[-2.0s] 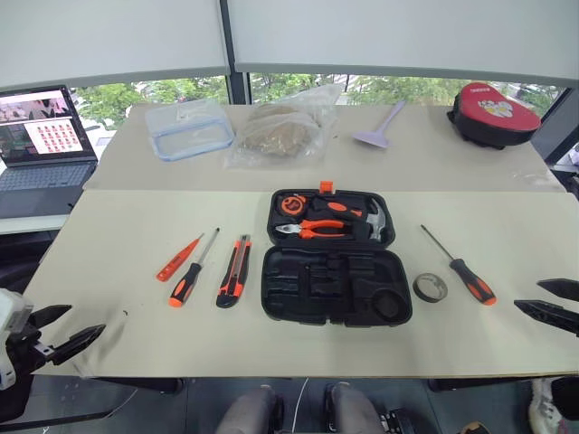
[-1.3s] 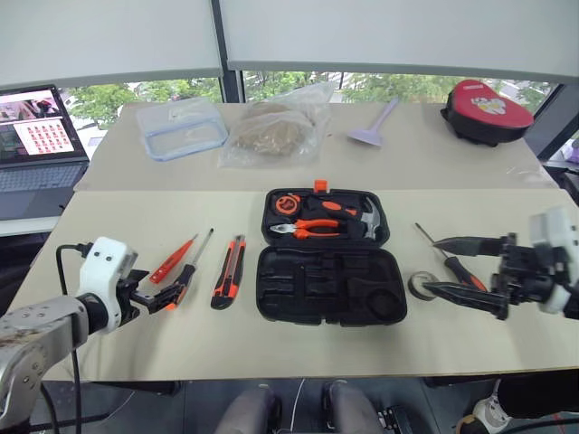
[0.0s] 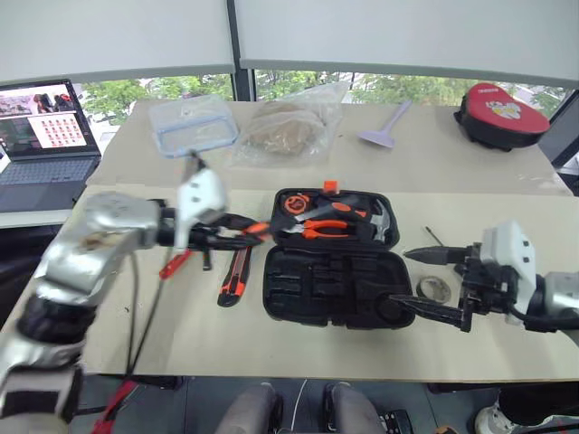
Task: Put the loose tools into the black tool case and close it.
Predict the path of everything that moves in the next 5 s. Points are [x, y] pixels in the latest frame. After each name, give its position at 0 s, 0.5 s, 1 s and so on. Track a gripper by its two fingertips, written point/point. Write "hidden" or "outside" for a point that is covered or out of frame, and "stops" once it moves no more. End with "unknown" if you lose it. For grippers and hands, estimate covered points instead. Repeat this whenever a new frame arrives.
black and orange screwdriver: [276, 223] [310, 250] [317, 254] [318, 251] [319, 254] [315, 253] stops
black and orange screwdriver: [460, 267] [460, 267] [460, 267] [460, 267] [460, 267] [460, 267] [460, 267] [382, 244] [354, 261] [347, 265] [347, 266]
left gripper: [258, 223]/[263, 241] [284, 247]/[284, 259] [297, 249]/[296, 260] [310, 246]/[308, 254] [313, 250]/[311, 257] [299, 228]/[299, 257] [296, 236]/[295, 278] [276, 241]/[272, 284] [274, 238]/[272, 281] stops
right gripper: [403, 254]/[388, 297] [412, 251]/[392, 291] [413, 250]/[391, 289] [411, 250]/[389, 289] [435, 262]/[409, 292] [508, 266]/[472, 280] [476, 273]/[456, 278] [401, 243]/[397, 260] [374, 255]/[375, 272] [362, 243]/[364, 278] [350, 240]/[343, 268]

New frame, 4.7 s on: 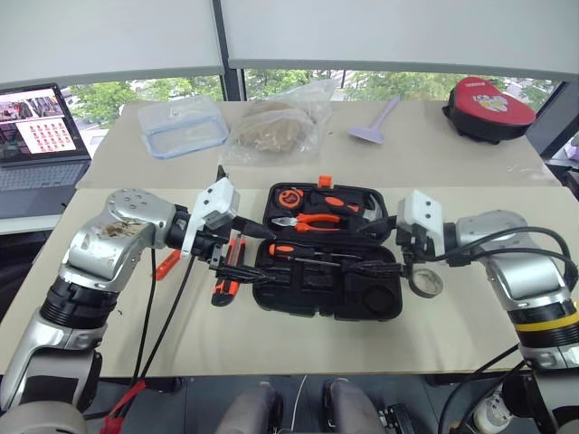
orange voltage tester pen: [176, 258] [176, 258] [176, 258] [176, 258] [176, 258] [222, 259] [268, 260] [305, 263] [303, 268] stops
left gripper: [277, 237]/[276, 278] [274, 235]/[274, 276] [243, 240]/[249, 277] [134, 261]/[161, 285] [151, 250]/[176, 270] [201, 251]/[216, 268] [251, 253]/[257, 266] [290, 256]/[289, 268] [289, 254]/[286, 274] [286, 251]/[280, 275] [291, 257]/[288, 273]
right gripper: [356, 231]/[345, 268] [346, 247]/[342, 269] [343, 253]/[344, 267] [361, 225]/[356, 261] [346, 232]/[341, 278] [359, 246]/[350, 290] [371, 259]/[358, 302] [381, 269]/[365, 310] [378, 266]/[362, 306] stops

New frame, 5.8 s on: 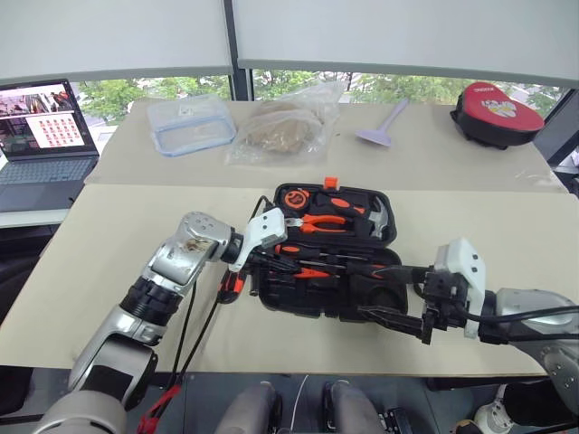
orange and black utility knife: [233, 270] [233, 270] [233, 270] [238, 266] [267, 242] [309, 259] [313, 293] stops
left gripper: [300, 265]/[299, 270] [276, 265]/[282, 271] [245, 266]/[259, 272] [232, 261]/[252, 271] [256, 237]/[262, 254] [295, 250]/[292, 273] [302, 282]/[298, 305] [307, 282]/[303, 310] [312, 278]/[310, 288] [303, 278]/[301, 285] [298, 250]/[296, 272]
right gripper: [374, 272]/[357, 309] [364, 271]/[350, 310] [353, 269]/[343, 311] [348, 271]/[339, 315] [362, 275]/[351, 316] [374, 282]/[361, 321] [379, 287]/[364, 326] [380, 286]/[363, 324] [387, 282]/[369, 318] [421, 278]/[399, 310] [435, 279]/[415, 301]

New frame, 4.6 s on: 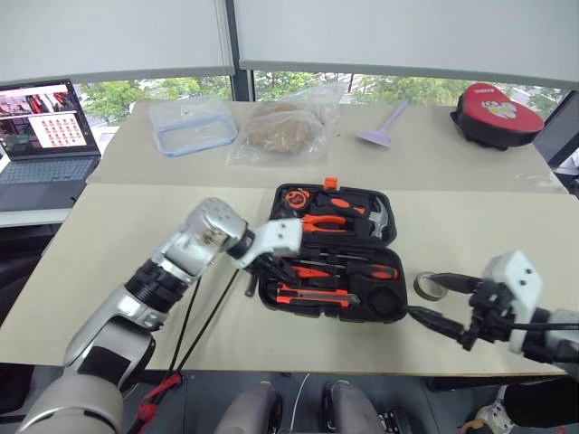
black and orange screwdriver: [315, 253] [315, 253] [315, 253] [315, 253] [315, 253] [315, 253] [316, 256] [324, 272] [326, 284] [325, 284] [322, 281]
black and orange screwdriver: [347, 268] [347, 268] [347, 268] [347, 268] [347, 268] [347, 268] [350, 271] [362, 287] [365, 301] [364, 301] [361, 297]
orange voltage tester pen: [302, 272] [302, 272] [302, 272] [302, 272] [302, 272] [302, 272] [303, 276] [309, 293] [310, 307] [310, 306] [307, 303]
orange and black utility knife: [312, 297] [312, 297] [312, 297] [312, 297] [312, 297] [312, 297] [314, 301] [321, 321] [322, 335] [321, 335] [318, 331]
roll of black tape: [429, 286] [427, 285] [425, 285] [403, 291] [384, 299] [384, 301] [387, 305] [400, 324] [404, 341] [403, 340] [399, 335]
black tool case: [329, 254] [329, 254] [329, 254] [329, 254] [329, 254] [329, 254] [332, 257] [343, 272] [345, 285] [344, 284] [340, 280]
left gripper: [301, 278]/[299, 284] [298, 247]/[297, 273] [298, 231]/[298, 277] [296, 236]/[295, 282] [293, 239]/[290, 285] [278, 238]/[278, 274] [260, 254]/[259, 258] [266, 284]/[265, 288] [265, 281]/[269, 286] [267, 226]/[289, 236] [282, 229]/[298, 235]
right gripper: [428, 277]/[405, 308] [433, 280]/[414, 299] [418, 284]/[408, 290] [398, 293]/[388, 300] [382, 297]/[372, 310] [399, 273]/[392, 300] [414, 266]/[414, 270] [417, 295]/[417, 301] [424, 291]/[419, 296] [423, 223]/[397, 230] [398, 232]/[380, 237]

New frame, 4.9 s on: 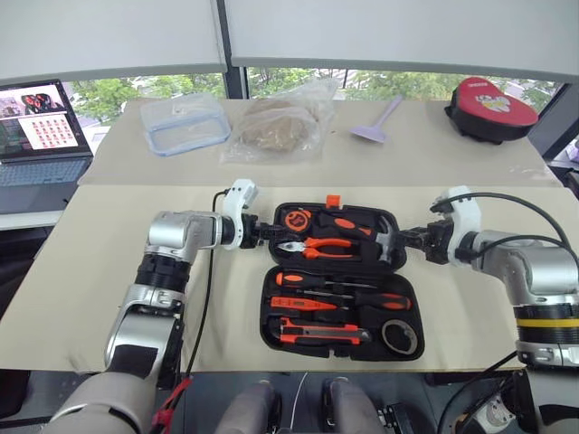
black and orange screwdriver: [322, 282] [320, 278] [319, 240] [318, 248] hidden hidden hidden hidden hidden hidden hidden
black and orange screwdriver: [361, 298] [359, 292] [355, 250] [352, 261] hidden hidden hidden hidden hidden hidden hidden
orange voltage tester pen: [307, 305] [306, 298] [306, 258] [303, 265] hidden hidden hidden hidden hidden hidden hidden
orange and black utility knife: [318, 333] [318, 325] [318, 280] [313, 288] hidden hidden hidden hidden hidden hidden hidden
roll of black tape: [399, 336] [397, 329] [389, 280] [385, 292] hidden hidden hidden hidden hidden hidden hidden
black tool case: [340, 282] [338, 274] [339, 222] [340, 237] [336, 257] [336, 265] [336, 259] [339, 257] [337, 259] stops
left gripper: [282, 231]/[303, 237] [280, 221]/[280, 225] [276, 178]/[275, 184] [268, 199]/[268, 205] [267, 219]/[271, 228] [278, 222]/[278, 228] [300, 241]/[299, 245] [359, 257]/[357, 260] [356, 257]/[354, 261] stops
right gripper: [398, 234]/[376, 239] [395, 225]/[396, 231] [404, 182]/[404, 187] [417, 207]/[413, 212] [399, 257]/[393, 264] [376, 294]/[373, 299] [377, 286]/[376, 290] [395, 283]/[394, 287] [378, 288]/[377, 291] [360, 292]/[359, 296] [364, 293]/[363, 297]

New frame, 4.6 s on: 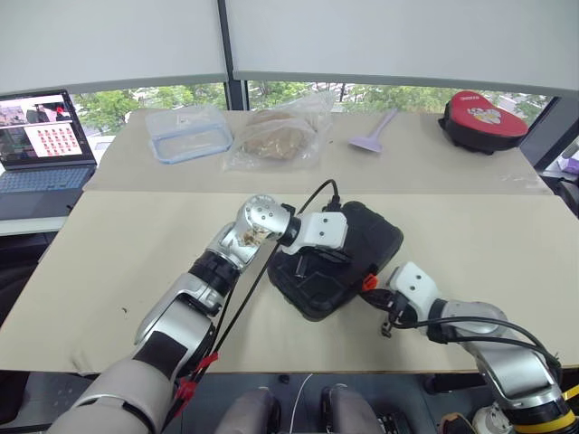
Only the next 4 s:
right gripper: [360, 292]/[359, 296] [365, 293]/[364, 297] [371, 295]/[370, 298] [361, 299]/[361, 302] [360, 301]/[360, 305] [367, 286]/[366, 289] [374, 280]/[374, 283] [366, 292]/[366, 295] [362, 287]/[361, 291]

